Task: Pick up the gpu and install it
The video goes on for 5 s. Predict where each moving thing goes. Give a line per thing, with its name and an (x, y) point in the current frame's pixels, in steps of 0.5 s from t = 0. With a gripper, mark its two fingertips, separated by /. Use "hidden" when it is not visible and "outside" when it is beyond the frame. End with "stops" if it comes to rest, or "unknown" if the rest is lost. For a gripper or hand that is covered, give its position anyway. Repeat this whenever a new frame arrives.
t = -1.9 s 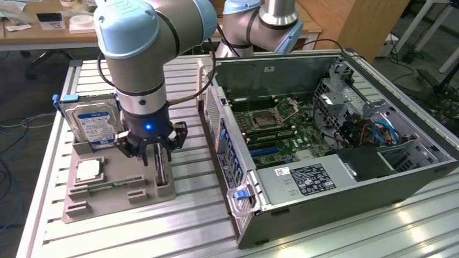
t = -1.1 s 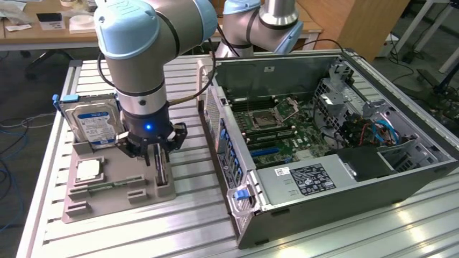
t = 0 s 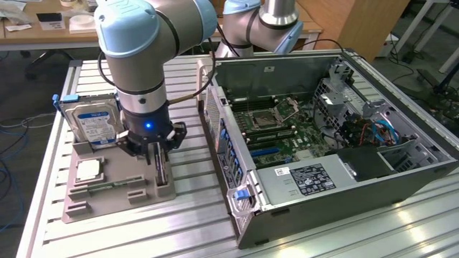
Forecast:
graphics card: (160, 161) (159, 161) (158, 161) (159, 161) (159, 161) (159, 161) (159, 160) (159, 158) (158, 154) (157, 149) (156, 145)
gripper: (166, 159)/(148, 162) (163, 160)/(152, 162) (164, 160)/(153, 162) (163, 160)/(154, 161) (163, 160)/(155, 161) (163, 160)/(155, 161) (163, 160)/(155, 161) (163, 157)/(154, 159) (162, 153)/(153, 155) (161, 149)/(152, 151) (161, 145)/(152, 146)

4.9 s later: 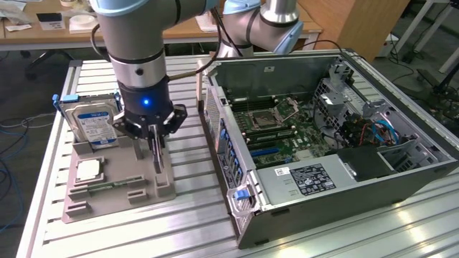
graphics card: (156, 145) (156, 141) (155, 139) (155, 139) (154, 139) (154, 138) (153, 135) (152, 131) (152, 125) (150, 118) (149, 110)
gripper: (161, 146)/(152, 147) (160, 142)/(151, 144) (160, 140)/(151, 141) (160, 140)/(151, 141) (158, 140)/(149, 141) (158, 140)/(149, 141) (158, 137)/(148, 139) (157, 133)/(147, 135) (156, 128)/(146, 130) (155, 122)/(145, 123) (154, 115)/(143, 116)

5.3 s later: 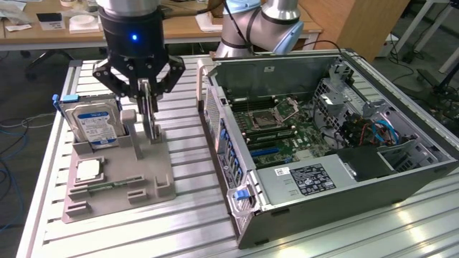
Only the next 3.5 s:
graphics card: (148, 105) (146, 97) (144, 89) (143, 82) (143, 76) (142, 72) (142, 68) (141, 64)
gripper: (153, 110)/(142, 111) (152, 103)/(141, 104) (151, 97)/(140, 98) (150, 91)/(138, 92) (149, 85)/(137, 85) (148, 78)/(136, 79) stops

